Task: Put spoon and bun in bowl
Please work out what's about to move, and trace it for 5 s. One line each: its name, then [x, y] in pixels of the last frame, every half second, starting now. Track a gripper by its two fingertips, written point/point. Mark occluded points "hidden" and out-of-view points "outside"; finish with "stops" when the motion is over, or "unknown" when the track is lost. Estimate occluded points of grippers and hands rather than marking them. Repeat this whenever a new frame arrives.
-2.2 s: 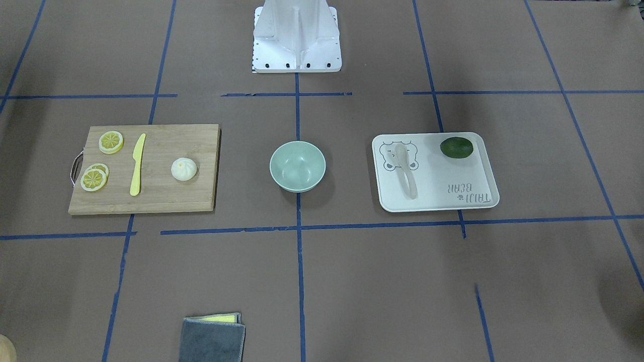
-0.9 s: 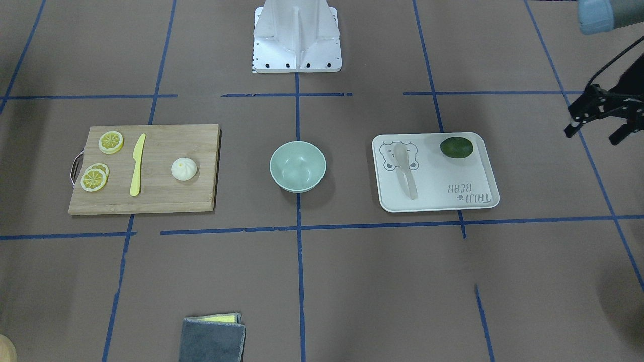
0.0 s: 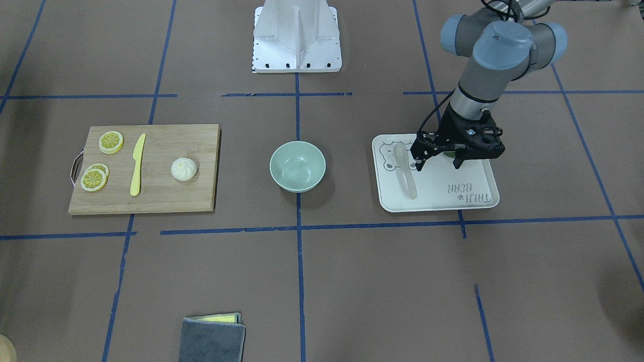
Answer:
white spoon: [406, 168] [406, 168] [406, 168] [406, 168] [406, 168] [405, 167] [404, 165] [401, 164] [367, 168] [339, 171] [315, 174]
robot's left gripper: [454, 168]/[419, 170] [427, 178]/[395, 181] [423, 183]/[395, 185] [421, 183]/[398, 185] [416, 183]/[400, 184] [412, 180]/[401, 181] [408, 169]/[402, 170] [403, 172]/[397, 172] [368, 175]/[361, 176] [336, 184]/[330, 185] [316, 181]/[310, 182]
robot's right gripper: outside outside outside outside outside outside outside outside [73, 156]/[35, 157] [141, 156]/[105, 158] [171, 152]/[136, 155]

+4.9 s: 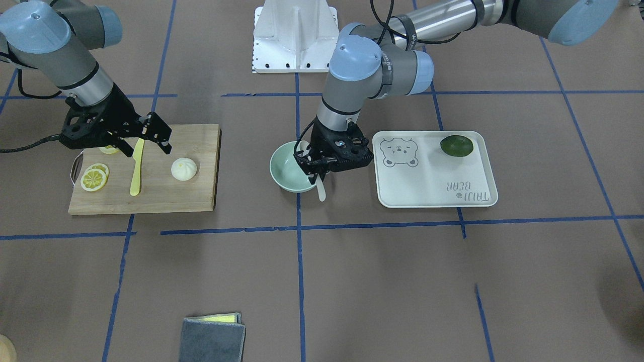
white bun: [183, 169] [183, 169] [183, 169] [187, 166] [195, 160] [206, 154] [254, 149] [292, 162] [288, 164] stops
robot's left gripper: [317, 182]/[311, 183] [315, 177]/[299, 180] [331, 172]/[295, 178] [359, 165]/[321, 171] [413, 171]/[372, 176] [497, 193]/[451, 194] [601, 200]/[547, 196] outside/[613, 186] outside/[627, 182] outside outside
robot's right gripper: [169, 152]/[134, 155] [183, 153]/[147, 155] [195, 162]/[160, 163] [196, 172]/[164, 171] [187, 172]/[181, 172] [207, 156]/[202, 156] [253, 149]/[250, 149] [292, 163]/[288, 164] [309, 166]/[296, 167] [319, 156]/[281, 159] [258, 151]/[214, 154]

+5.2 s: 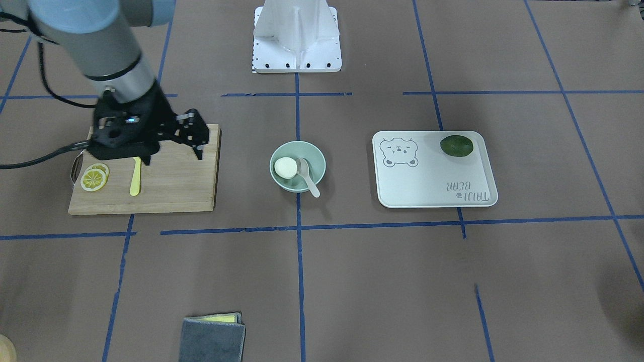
robot's right gripper: [198, 157]/[151, 163] [36, 167]/outside outside outside outside outside stops

